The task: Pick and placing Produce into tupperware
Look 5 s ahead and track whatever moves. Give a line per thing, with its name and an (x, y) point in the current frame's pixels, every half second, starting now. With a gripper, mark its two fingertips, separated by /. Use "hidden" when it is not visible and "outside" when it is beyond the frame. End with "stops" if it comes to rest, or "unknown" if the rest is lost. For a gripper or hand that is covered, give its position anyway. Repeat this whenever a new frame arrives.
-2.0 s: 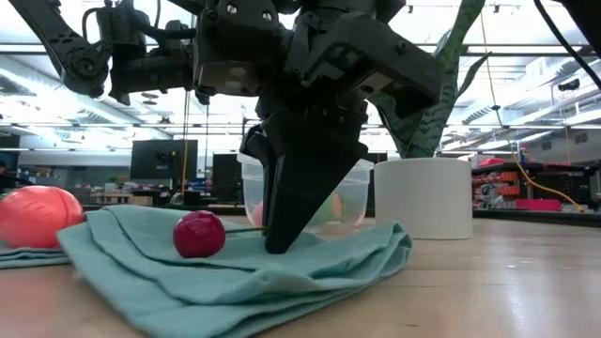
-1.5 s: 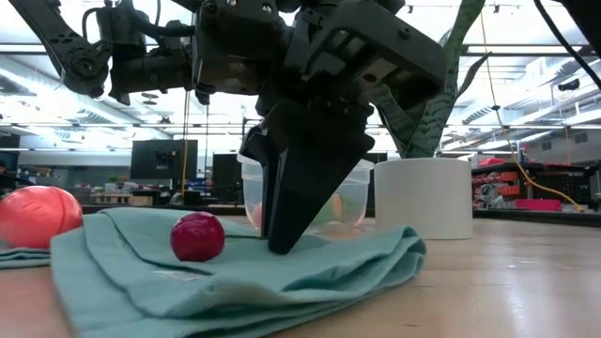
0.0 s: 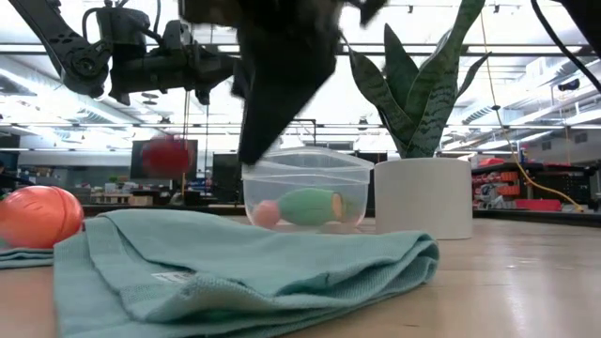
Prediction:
dark red toy cherry: (166, 157) (245, 102) (275, 105) (288, 171) (294, 218) stops
robot's left gripper: (242, 66)/(241, 62) (242, 66)/(241, 62) (242, 67)/(241, 64) (242, 67)/(241, 64) (242, 67)/(241, 64) (240, 64)/(239, 60) (224, 59)/(219, 53) (223, 59)/(218, 53) (224, 59)/(218, 53) (216, 35)/(208, 29) (216, 33)/(208, 26)
robot's right gripper: (245, 164)/(245, 164) (290, 81)/(290, 81) (310, 102)/(310, 102) (310, 100)/(310, 102) (251, 36)/(253, 46) outside (123, 90)/(141, 101) (70, 63)/(110, 96) (40, 73)/(88, 97) outside outside

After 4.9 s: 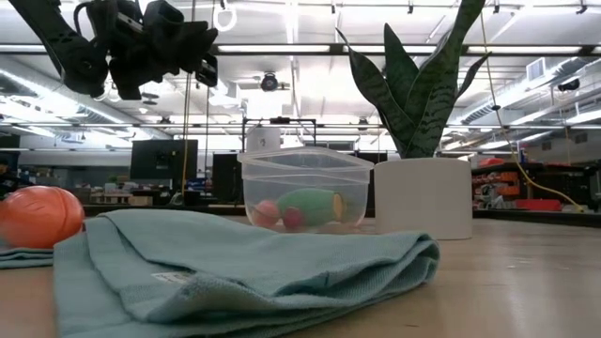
robot's left gripper: (217, 33)/(207, 26) (219, 34)/(211, 28) (220, 35)/(212, 29) (221, 35)/(213, 29) (221, 36)/(213, 30) (222, 43)/(215, 37) (222, 43)/(215, 37) (218, 35)/(208, 27) (224, 38)/(213, 31) outside (111, 94)/(60, 85)
robot's right gripper: outside (557, 20)/(556, 21) (550, 73)/(549, 73) (488, 100)/(488, 100) (460, 110)/(460, 110) (469, 79)/(469, 79) (480, 71)/(480, 71) (475, 75)/(473, 78) stops

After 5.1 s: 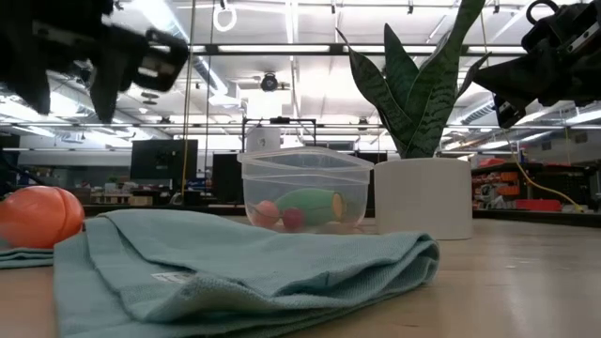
orange toy carrot: (39, 218) (39, 218) (39, 218) (39, 218) (38, 218) (35, 218) (67, 174) (125, 138) (182, 123) (239, 106) (296, 90)
robot's left gripper: (108, 117)/(49, 109) (105, 172)/outside (93, 222)/outside (90, 236)/outside (72, 238)/outside (57, 238)/outside (84, 187)/(7, 179) (139, 160)/(89, 151) (207, 119)/(168, 110) (273, 87)/(249, 80) (294, 98)/(282, 95)

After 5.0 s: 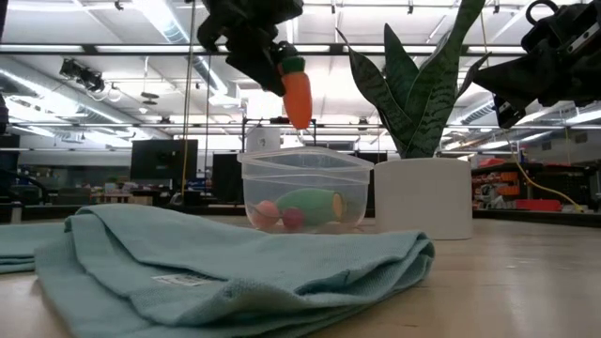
orange toy carrot: (296, 90) (298, 106) (303, 138) (304, 163) (305, 176) (308, 186) stops
robot's left gripper: (294, 98)/(282, 95) (297, 98)/(286, 92) (300, 144)/(291, 140) (301, 164)/(292, 161) (299, 167)/(291, 164) (302, 165)/(293, 159) (314, 148)/(308, 143) (328, 131)/(328, 131) (358, 81)/(358, 81) outside outside

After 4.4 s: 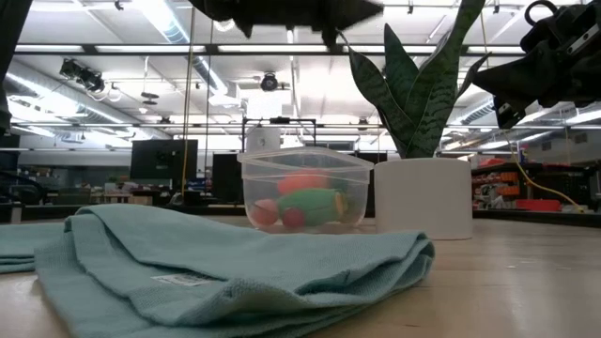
robot's left gripper: (381, 11)/(381, 10) outside outside outside outside outside (184, 2)/(184, 2) (189, 33)/(189, 33) (195, 79)/(195, 79) (186, 95)/(185, 94) (174, 87)/(173, 87)

